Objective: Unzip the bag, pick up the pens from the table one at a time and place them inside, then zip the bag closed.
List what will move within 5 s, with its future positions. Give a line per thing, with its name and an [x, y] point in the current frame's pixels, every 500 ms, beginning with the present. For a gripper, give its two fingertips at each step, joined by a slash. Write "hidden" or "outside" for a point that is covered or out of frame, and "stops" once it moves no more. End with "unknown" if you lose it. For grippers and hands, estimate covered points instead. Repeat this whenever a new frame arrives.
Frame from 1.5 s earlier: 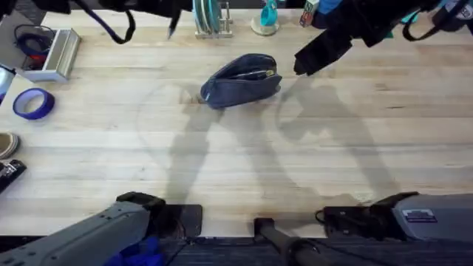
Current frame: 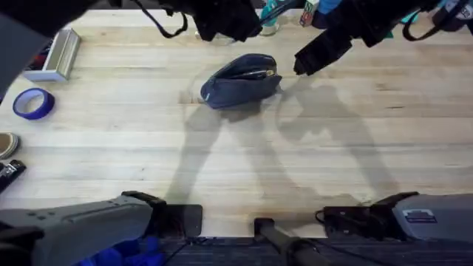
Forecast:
dark pen: [267, 18] [260, 34] [254, 50] [250, 60] [247, 65] [246, 66] [246, 69] [246, 72] stops
robot's left gripper: [259, 21]/[259, 21] [254, 43]/[254, 43] [250, 55]/[251, 55] [250, 61]/[250, 61] [247, 64]/[248, 64] [247, 66]/[247, 66] [240, 56]/[256, 78] [240, 55]/[256, 78] [240, 28]/[259, 53] [237, 13]/[259, 39] [219, 1]/[244, 32]

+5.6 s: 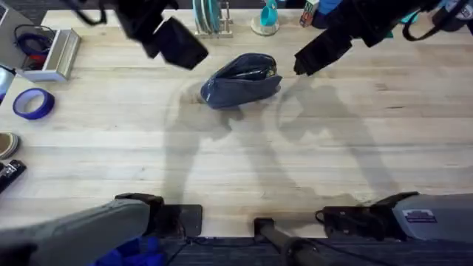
robot's left gripper: [180, 7]/[205, 49] [159, 18]/[191, 68] [151, 29]/[186, 74] [141, 38]/[172, 72] [151, 49]/[173, 74] [159, 61]/[175, 80] stops
robot's right gripper: [297, 67]/[325, 46] [297, 67]/[325, 46] [297, 67]/[325, 46] [297, 67]/[325, 46] [297, 67]/[325, 46] [297, 67]/[325, 46] [297, 67]/[325, 46] [297, 67]/[325, 46] [301, 74]/[328, 53] [297, 69]/[327, 52] [281, 48]/[321, 48]

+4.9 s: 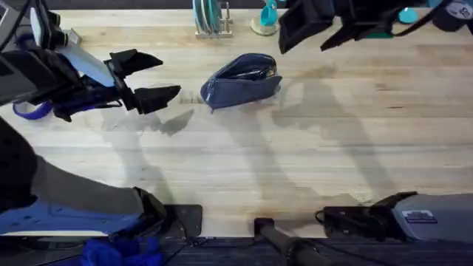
robot's right gripper: [284, 47]/[321, 45] [265, 51]/[309, 55] [240, 76]/[283, 77] [217, 86]/[259, 84] [211, 96]/[250, 94] [201, 92]/[240, 91] [193, 89]/[233, 87] [192, 93]/[230, 90] [194, 87]/[231, 84] [194, 91]/[230, 88] [194, 91]/[228, 88]

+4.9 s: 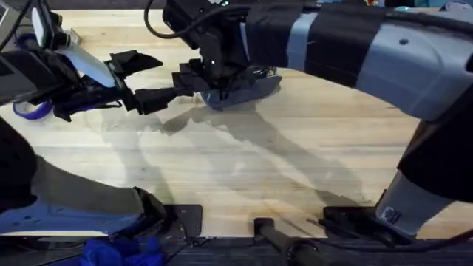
robot's left gripper: [162, 63]/[177, 85] [162, 64]/[177, 85] [162, 63]/[177, 85] [162, 63]/[177, 85] [162, 63]/[177, 85] [162, 63]/[177, 85] [162, 63]/[177, 85] [162, 63]/[177, 85] [163, 62]/[177, 83] [161, 58]/[176, 80] [178, 63]/[189, 83]
robot's right gripper: [194, 91]/[229, 88] [197, 91]/[227, 88] [200, 88]/[224, 86] [205, 88]/[219, 87] [210, 87]/[214, 87] [212, 87]/[212, 87] [217, 89]/[217, 89] [212, 78]/[213, 78] stops

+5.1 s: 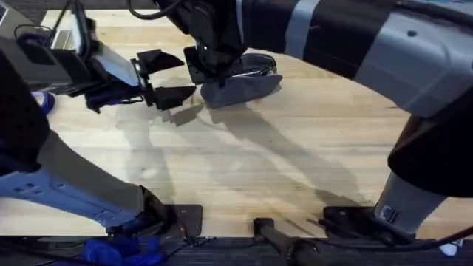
robot's left gripper: [184, 64]/[193, 84] [204, 71]/[211, 91] [209, 80]/[211, 83] stops
robot's right gripper: [212, 78]/[212, 78] [212, 77]/[212, 77] [212, 77]/[212, 77] [212, 77]/[212, 77] [219, 80]/[219, 80] [236, 71]/[236, 71] [241, 70]/[241, 70] [252, 68]/[252, 68] [254, 68]/[254, 67] [263, 71]/[263, 71] [274, 67]/[275, 67]

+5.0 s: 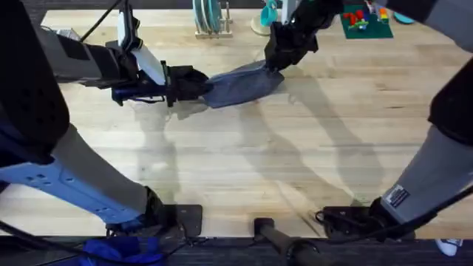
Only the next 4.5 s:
robot's left gripper: [211, 82]/[211, 82] [211, 82]/[211, 82] [211, 82]/[211, 82] [211, 82]/[211, 82] [211, 82]/[211, 82] [210, 81]/[212, 84] [207, 73]/[215, 94] [206, 70]/[215, 90] [195, 53]/[208, 66] [165, 37]/[194, 51]
robot's right gripper: [274, 67]/[275, 67] [287, 66]/[287, 66] [293, 66]/[293, 66] [314, 75]/[314, 75] [314, 75]/[314, 75] [308, 74]/[320, 76] [300, 73]/[328, 77] [303, 65]/[333, 70] [315, 46]/[349, 52] [310, 58]/[347, 59]

